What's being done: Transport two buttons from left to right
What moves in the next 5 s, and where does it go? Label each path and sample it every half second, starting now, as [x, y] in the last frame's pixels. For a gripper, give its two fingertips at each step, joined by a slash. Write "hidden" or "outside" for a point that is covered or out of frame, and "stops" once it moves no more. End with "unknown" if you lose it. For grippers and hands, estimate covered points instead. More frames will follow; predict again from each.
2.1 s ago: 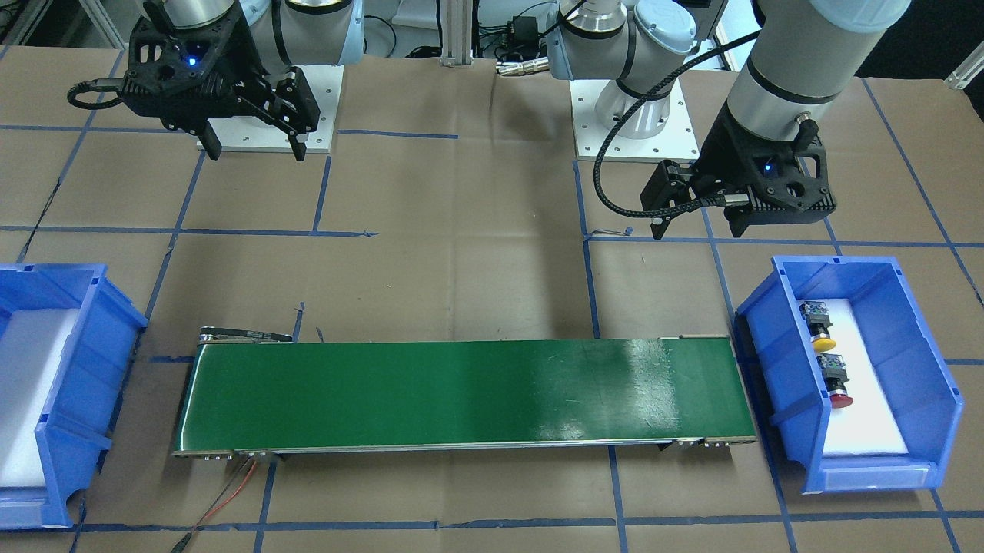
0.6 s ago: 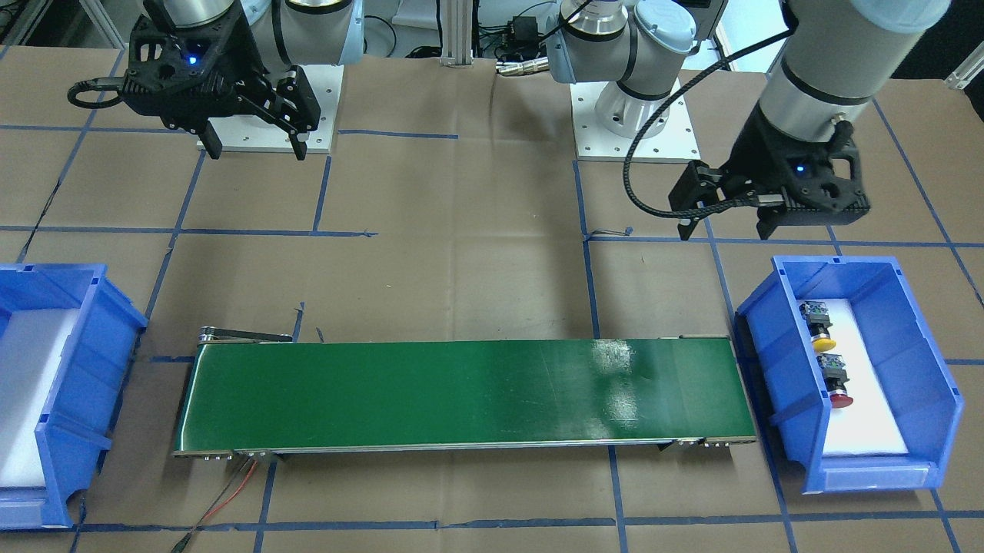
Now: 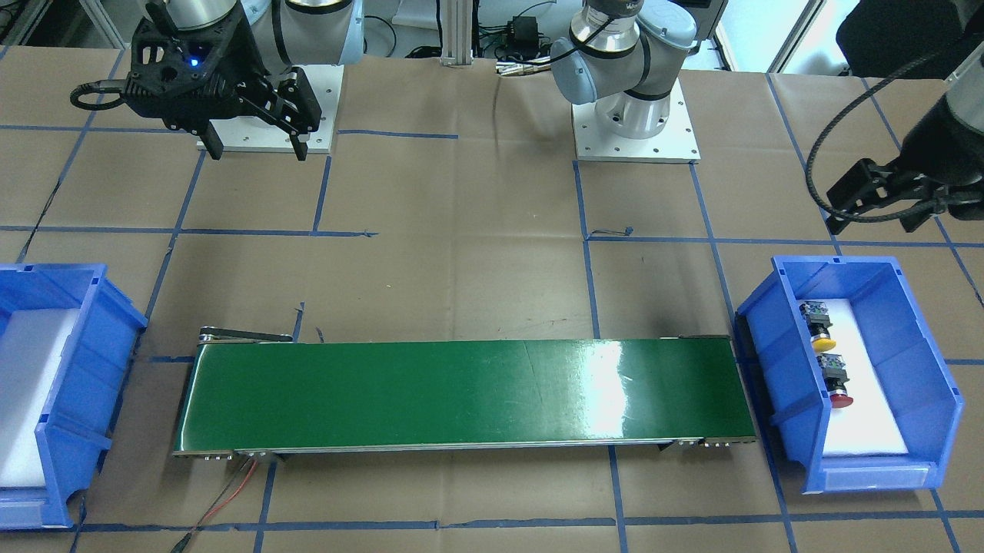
yellow push button: [818, 324] [818, 324] [818, 324] [818, 324] [818, 324] [818, 324] [823, 326] [835, 332] [901, 317] [915, 319] [809, 365]
robot's left gripper: [895, 230]/[826, 232] [930, 223]/[872, 225] [906, 256]/[850, 251] [879, 293]/[824, 286] [860, 316]/[807, 309] [839, 326]/[788, 319] [827, 329]/[788, 324] [837, 332]/[813, 330] [905, 311]/[879, 309] [935, 313]/[907, 312] [828, 362]/[799, 363]

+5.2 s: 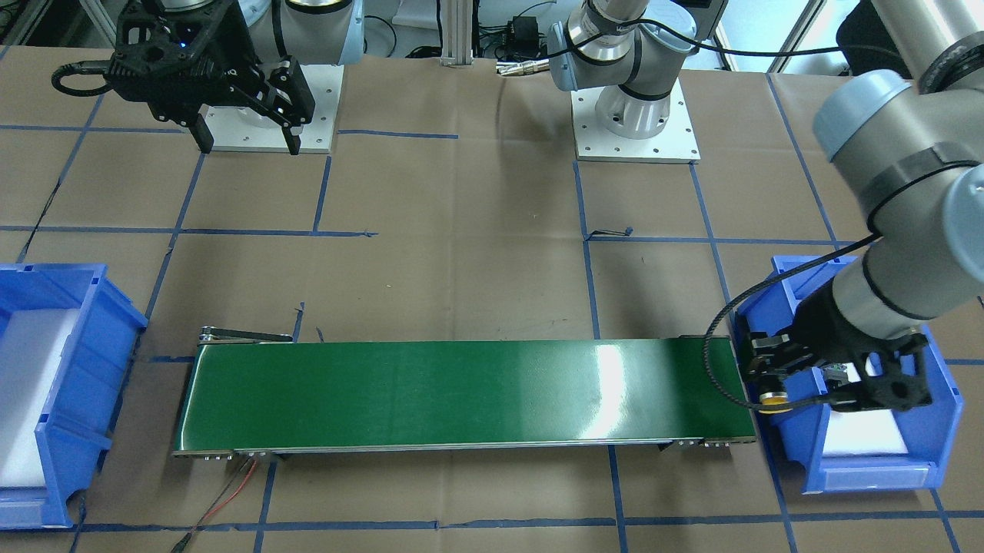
yellow push button: [769, 383] [727, 385] [685, 387] [664, 389] [648, 390] [631, 390] [617, 390] [601, 390] [585, 390] [570, 391] [555, 391]
robot's left gripper: [774, 372]/[744, 374] [703, 380]/[676, 382] [683, 384]/[658, 386] [690, 383]/[647, 388] [731, 375]/[670, 382] [784, 345]/[716, 350] [897, 345]/[831, 343] [938, 351]/[877, 346] [924, 389]/[865, 385] [889, 401]/[834, 398] [872, 407]/[818, 405]

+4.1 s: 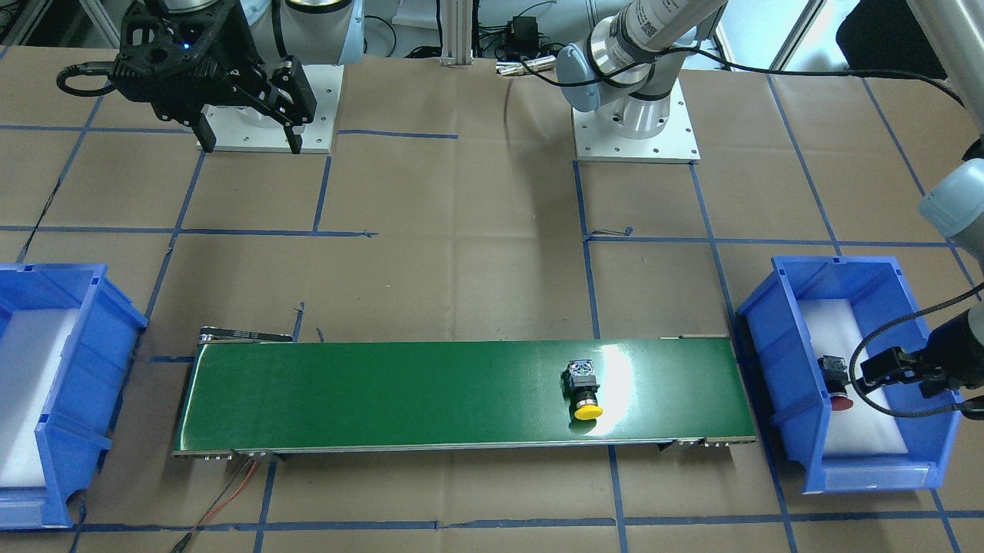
yellow push button: [583, 390] [568, 391] [553, 391] [538, 392] [524, 392] [509, 392] [494, 392] [479, 393] [463, 393] [447, 393] [431, 393]
red push button: [835, 381] [835, 381] [835, 381] [838, 379] [857, 371] [876, 363] [867, 359] [814, 361] [761, 364] [730, 369] [704, 374]
robot's left gripper: [919, 392]/[861, 388] [886, 401]/[831, 399] [870, 408]/[817, 405] [866, 406]/[820, 404] [849, 402]/[825, 401] [874, 393]/[850, 392] [907, 373]/[881, 371] [882, 377]/[855, 375] [785, 382]/[757, 383] [726, 383]/[699, 385] [709, 389]/[684, 390]

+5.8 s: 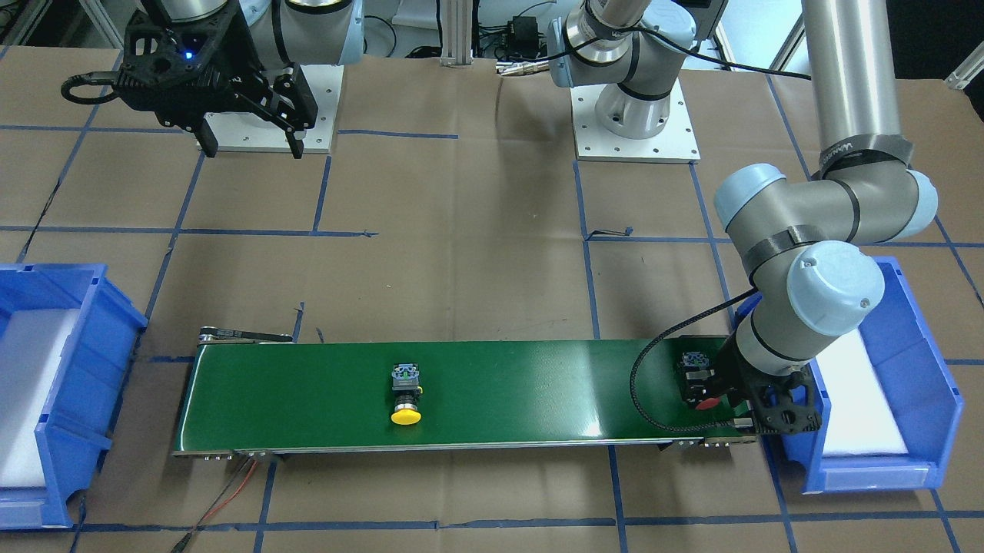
yellow push button: [406, 393] [391, 394] [375, 394] [360, 395] [345, 395] [329, 395] [315, 395] [301, 396] hidden hidden hidden
red push button: [700, 381] [685, 381] [670, 381] [655, 381] [641, 382] [627, 382] [614, 383] [600, 383] [587, 383] [574, 383] [561, 384]
robot's left gripper: [723, 401]/[691, 402] [770, 398]/[705, 401] [785, 342]/[714, 343] [750, 267]/[674, 265] [716, 237]/[644, 235] stops
robot's right gripper: [296, 152]/[218, 150] [296, 167]/[218, 166] [288, 251]/[209, 250] [291, 323]/[214, 322] [322, 343]/[253, 346] [332, 367]/[267, 369] [324, 381]/[260, 380] [327, 390]/[265, 389] [310, 392]/[278, 391] [240, 377]/[207, 375] [58, 332]/[19, 329]

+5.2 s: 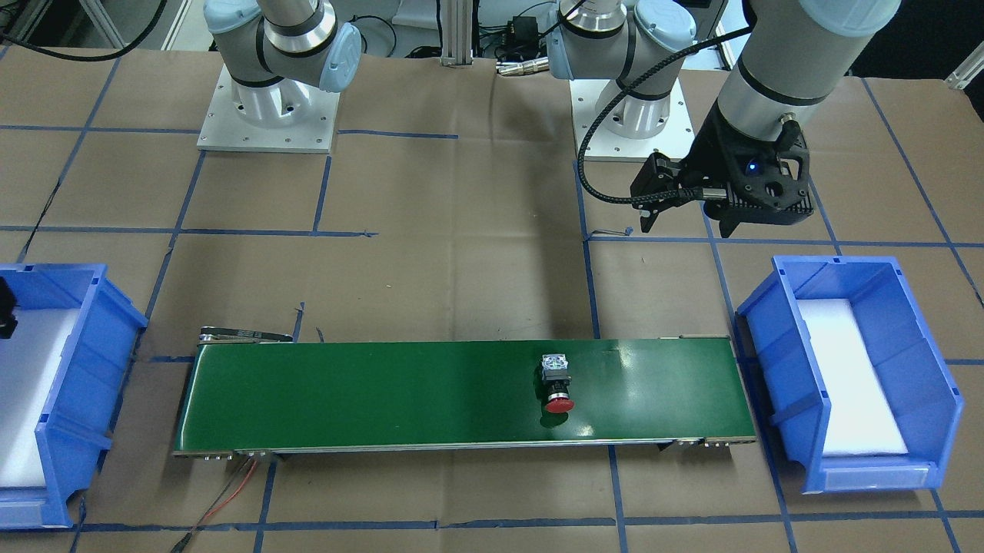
red push button: [557, 384] [541, 384] [529, 384] [517, 384] [505, 384] [493, 384] [480, 385] [467, 386] [454, 386] [440, 386] [425, 386]
robot's right gripper: [5, 328]/outside outside [21, 342]/outside [55, 345]/[25, 347] [61, 352]/[31, 353] [56, 353]/outside [3, 347]/outside outside [113, 308]/[36, 299] [190, 290]/[113, 280] [253, 284]/[176, 273]

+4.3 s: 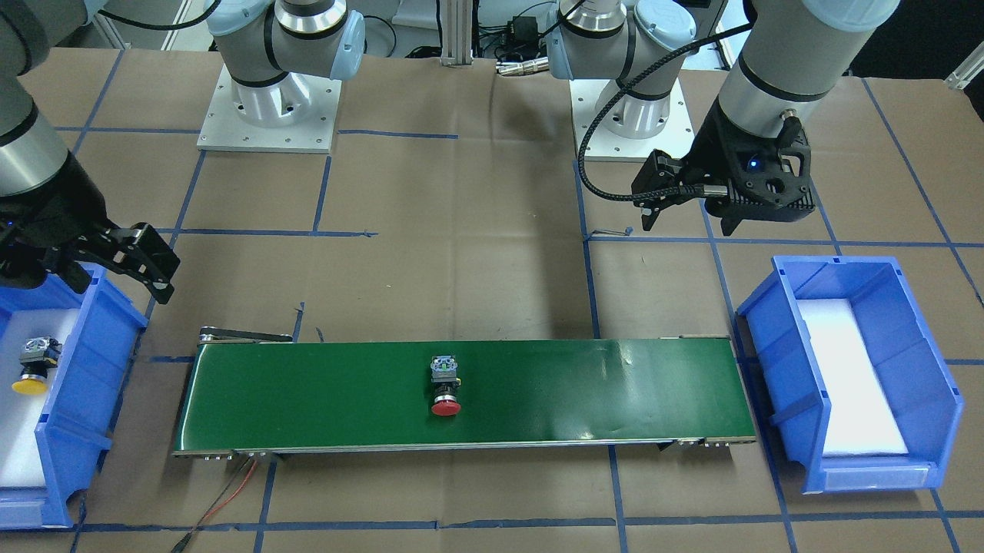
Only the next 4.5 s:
red push button: [444, 386] [430, 386] [415, 386] [400, 386] [385, 387] [371, 387] [356, 387] [341, 388] [325, 388] [310, 389]
robot's right gripper: [166, 294]/[89, 284] [242, 283]/[164, 272] [266, 287]/[192, 277] [275, 325]/[203, 315] [285, 355]/[216, 346] [298, 380]/[232, 372] [307, 385]/[243, 379] [312, 384]/[249, 379] [319, 383]/[256, 378] [330, 385]/[269, 381]

